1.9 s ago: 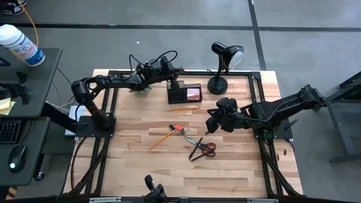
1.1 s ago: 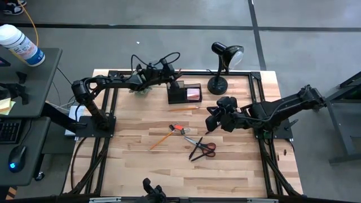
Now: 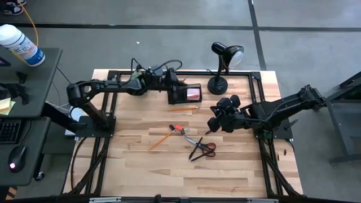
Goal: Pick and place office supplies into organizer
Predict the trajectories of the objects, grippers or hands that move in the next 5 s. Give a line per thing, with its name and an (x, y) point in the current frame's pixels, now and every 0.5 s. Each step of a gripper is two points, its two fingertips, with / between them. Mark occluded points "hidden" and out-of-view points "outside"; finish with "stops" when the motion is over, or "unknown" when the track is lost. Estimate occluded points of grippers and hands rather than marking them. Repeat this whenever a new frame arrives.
robot's left gripper: (188, 87)/(188, 89) (183, 110)/(183, 111) (173, 123)/(174, 125) (164, 134)/(165, 136) (169, 137)/(169, 138) (171, 135)/(171, 137) (172, 133)/(172, 134) (171, 138)/(172, 140) stops
robot's right gripper: (211, 108)/(211, 107) (218, 105)/(218, 105) (217, 112)/(218, 112) (213, 129)/(213, 128) (210, 138)/(208, 132) (211, 140)/(209, 134) (204, 140)/(200, 135) (204, 140)/(199, 137) (202, 140)/(198, 137) (202, 140)/(199, 138) (202, 140)/(201, 139)

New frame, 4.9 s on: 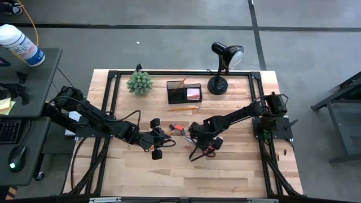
black pen: (196, 148) (193, 145) (191, 114) (189, 90) (182, 81) (163, 61) (154, 66) (151, 72) (151, 73) (150, 75) (150, 76)
robot's left gripper: (171, 139)/(171, 140) (171, 138)/(171, 139) (171, 138)/(171, 140) (173, 137)/(173, 139) (170, 122)/(171, 124) (147, 85)/(148, 87) (146, 73)/(148, 75) (150, 73)/(151, 76) (150, 73)/(151, 77) (144, 66)/(149, 77) (143, 67)/(147, 77)
robot's right gripper: (202, 141)/(201, 140) (200, 137)/(199, 137) (202, 113)/(201, 112) (211, 97)/(211, 97) (192, 87)/(193, 86) (172, 73)/(172, 72) (163, 77)/(163, 75) (160, 80)/(160, 79) (160, 80)/(160, 79) (160, 82)/(160, 81) (160, 84)/(160, 83)

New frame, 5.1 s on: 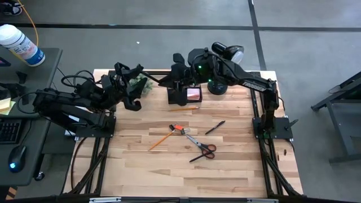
black pen: (149, 77) (149, 78) (149, 80) (149, 81) (149, 81) (149, 82) (156, 81) (168, 80) (174, 80) (176, 81) (177, 83)
robot's left gripper: (143, 67)/(147, 78) (145, 69)/(148, 79) (148, 71)/(151, 81) (149, 75)/(150, 77) (150, 75)/(150, 76) (152, 77)/(153, 78) (162, 79)/(162, 80) (175, 75)/(175, 76) (182, 74)/(182, 75) (182, 74)/(183, 74) (182, 77)/(182, 78)
robot's right gripper: (159, 85)/(159, 83) (159, 86)/(159, 85) (158, 88)/(158, 87) (159, 88)/(159, 86) (159, 88)/(159, 87) (164, 90)/(164, 85) (186, 100)/(186, 93) (201, 96)/(201, 93) (208, 106)/(208, 106) (207, 109)/(207, 109) (206, 107)/(206, 106)

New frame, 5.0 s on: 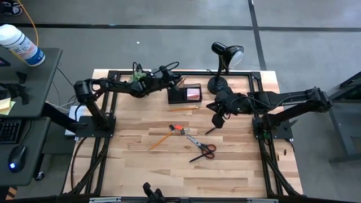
robot's left gripper: (182, 77)/(182, 78) (180, 77)/(182, 78) (185, 74)/(186, 77) (189, 111)/(189, 111) (178, 133)/(178, 133) (172, 139)/(172, 139) (176, 130)/(174, 133) (179, 123)/(176, 130) (179, 120)/(175, 126) stops
robot's right gripper: (206, 107)/(206, 106) (206, 107)/(206, 106) (206, 107)/(207, 107) (208, 109)/(208, 109) (203, 120)/(204, 118) (200, 135)/(201, 130) (207, 140)/(208, 136) (205, 135)/(205, 131) (207, 133)/(207, 128) (216, 132)/(216, 127) (216, 128)/(218, 123)

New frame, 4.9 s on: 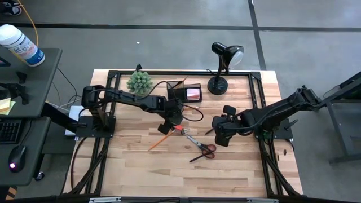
robot's left gripper: (180, 119)/(177, 125) (181, 121)/(178, 127) (181, 121)/(178, 127) (181, 124)/(178, 130) (181, 125)/(178, 130) (181, 125)/(178, 130) (180, 126)/(177, 131) (180, 127)/(177, 131) (179, 128)/(178, 130) (179, 107)/(178, 109) (179, 92)/(179, 94)

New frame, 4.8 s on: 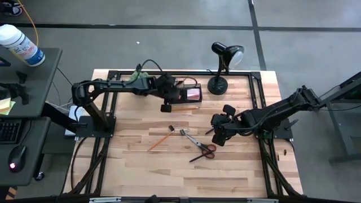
robot's left gripper: (178, 97)/(178, 99) (180, 90)/(180, 93) (178, 90)/(179, 92) (178, 90)/(179, 92) (178, 90)/(179, 92) (178, 88)/(179, 94) (181, 92)/(181, 97) (185, 114)/(184, 119) (180, 127)/(178, 132) (181, 136)/(180, 141) (179, 146)/(178, 151)
robot's right gripper: (213, 126)/(214, 122) (213, 127)/(214, 122) (213, 127)/(214, 122) (213, 127)/(214, 122) (212, 126)/(214, 122) (212, 126)/(214, 122) (215, 127)/(216, 123) (223, 130)/(225, 126) (218, 136)/(220, 132) (217, 144)/(216, 139) (211, 150)/(210, 145)

